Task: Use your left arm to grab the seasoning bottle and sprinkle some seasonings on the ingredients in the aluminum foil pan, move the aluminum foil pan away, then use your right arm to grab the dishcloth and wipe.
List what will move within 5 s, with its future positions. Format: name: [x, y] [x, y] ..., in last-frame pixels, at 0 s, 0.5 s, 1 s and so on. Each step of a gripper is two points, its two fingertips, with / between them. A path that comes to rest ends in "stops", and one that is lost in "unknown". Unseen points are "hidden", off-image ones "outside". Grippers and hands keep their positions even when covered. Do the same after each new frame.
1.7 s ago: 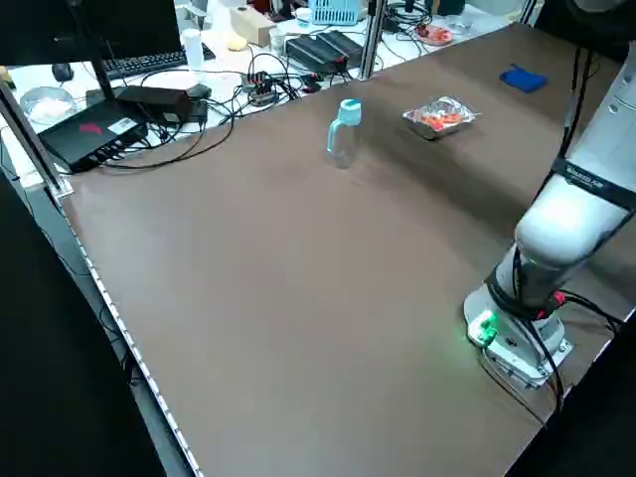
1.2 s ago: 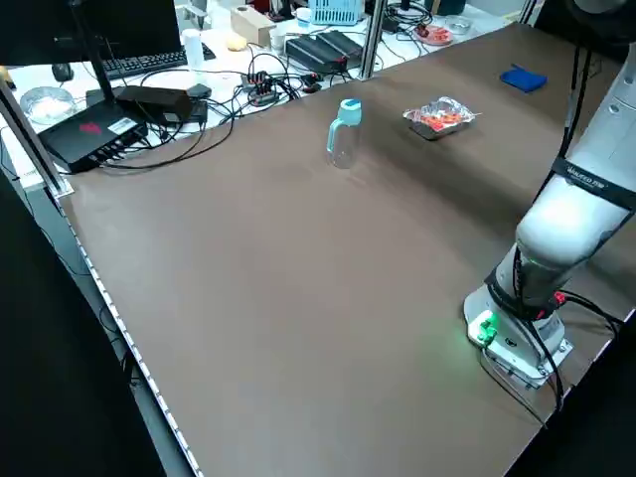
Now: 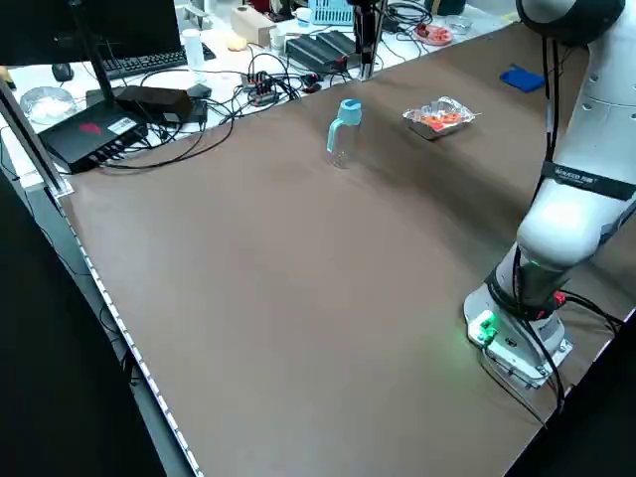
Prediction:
clear seasoning bottle with blue lid: [345, 133] [345, 133] [345, 133] [345, 133] [345, 133] [345, 133] [345, 133] [345, 132] [346, 126] [348, 119] [367, 107]
left gripper: [359, 53]/[368, 64] [342, 72]/[357, 84] [324, 91]/[347, 104] [320, 109]/[343, 122] [317, 127]/[339, 141] [319, 132]/[338, 144] [322, 137]/[337, 146] [324, 140]/[337, 147] [326, 136]/[335, 141] [329, 130]/[334, 134] [351, 111]/[357, 115]

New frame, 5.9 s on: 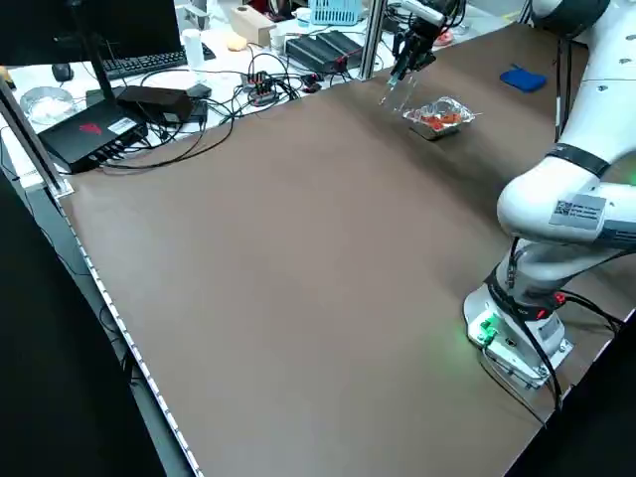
clear seasoning bottle with blue lid: [402, 82] [409, 85] [416, 91] [418, 94] [414, 94] [416, 90] [423, 82] [421, 53] [413, 25] [381, 64] [356, 98]
left gripper: [392, 76]/[399, 80] [400, 76]/[406, 80] [405, 79]/[411, 84] [405, 81]/[411, 86] [403, 80]/[409, 85] [406, 76]/[412, 81] [413, 70]/[419, 74] [410, 40]/[417, 44] [400, 14]/[407, 18] [361, 64]/[367, 68] [332, 105]/[337, 110]

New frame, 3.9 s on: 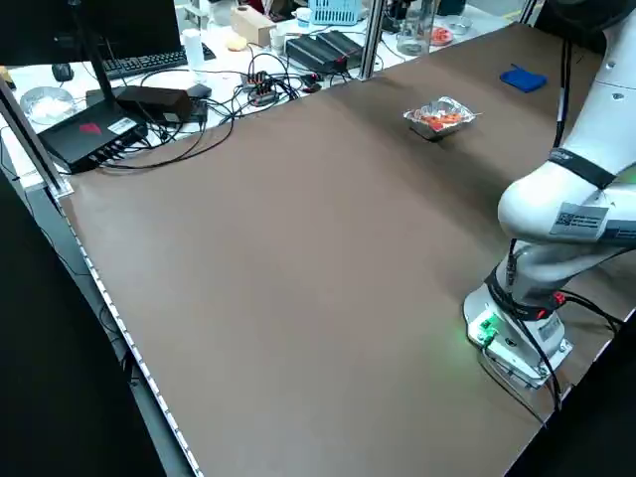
clear seasoning bottle with blue lid: [417, 20] [385, 59] [356, 95] [353, 115] [350, 134] stops
left gripper: [405, 7]/[412, 11] [367, 57]/[372, 62] [333, 103]/[338, 108] [331, 121]/[336, 126] [329, 139]/[334, 145] [328, 130]/[338, 140] [327, 121]/[341, 134] [346, 109]/[357, 123] [377, 95]/[380, 108] [409, 81]/[403, 92] [422, 96]/[409, 107]

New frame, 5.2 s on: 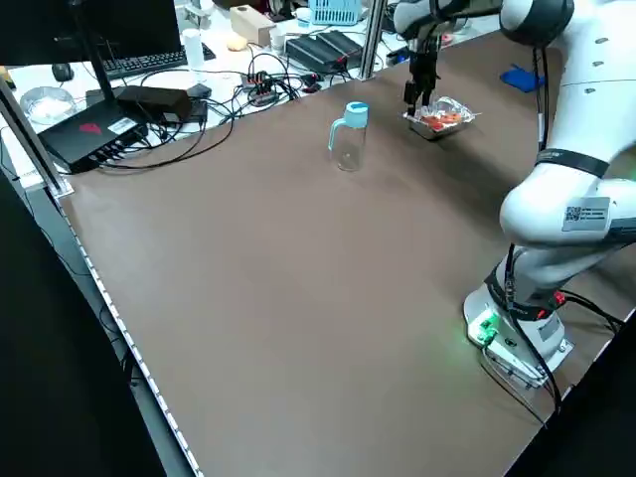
aluminum foil pan with food: [439, 118] [439, 118] [439, 118] [442, 117] [450, 113] [457, 109] [478, 118] [509, 138] [522, 153] [525, 166] [524, 170]
left gripper: [425, 105]/[410, 116] [424, 113]/[413, 123] [423, 121]/[415, 129] [425, 124]/[419, 131] [433, 119]/[428, 124] [441, 113]/[437, 117] [461, 120]/[458, 124] [493, 138]/[490, 142] [509, 154]/[506, 159] [517, 167]/[513, 173] [516, 155]/[503, 165]

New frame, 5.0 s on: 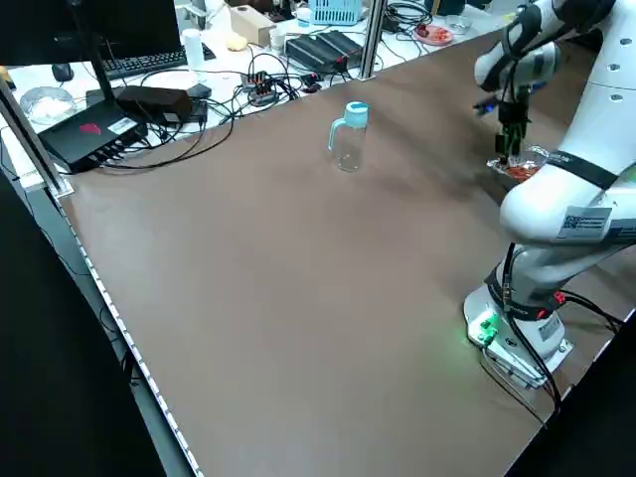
blue dishcloth: [523, 79] [523, 79] [523, 79] [523, 79] [520, 79] [516, 80] [504, 91] [491, 103] [479, 115] [476, 119] [469, 121]
left gripper: [516, 155]/[503, 165] [467, 108]/[449, 117] [432, 80]/[409, 90] [403, 61]/[376, 74] [395, 45]/[367, 53] [391, 29]/[363, 31] [392, 25]/[364, 26] stops
right gripper: outside [522, 71]/[532, 66] [520, 74]/[529, 69] [518, 79]/[525, 74] [516, 80]/[521, 75] [513, 80]/[517, 76] [502, 89]/[505, 85] [488, 100]/[491, 97] [476, 111]/[479, 107] [473, 116]/[475, 112] [465, 119]/[468, 115]

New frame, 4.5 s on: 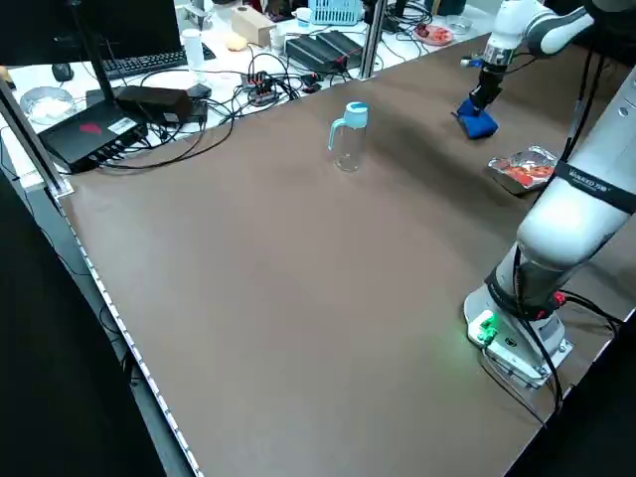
blue dishcloth: [476, 119] [470, 121] [463, 123] [458, 124] [468, 116] [465, 125] [464, 132] [474, 125] [480, 123] [472, 131] [465, 138]
right gripper: [473, 115]/[476, 111] [466, 119]/[469, 115] [458, 123]/[461, 119] [452, 126]/[455, 122] [462, 117]/[465, 113] [459, 126]/[462, 122] [458, 133]/[461, 129] [469, 126]/[472, 122] [475, 123]/[478, 119] [466, 132]/[469, 128] [460, 138]/[463, 134]

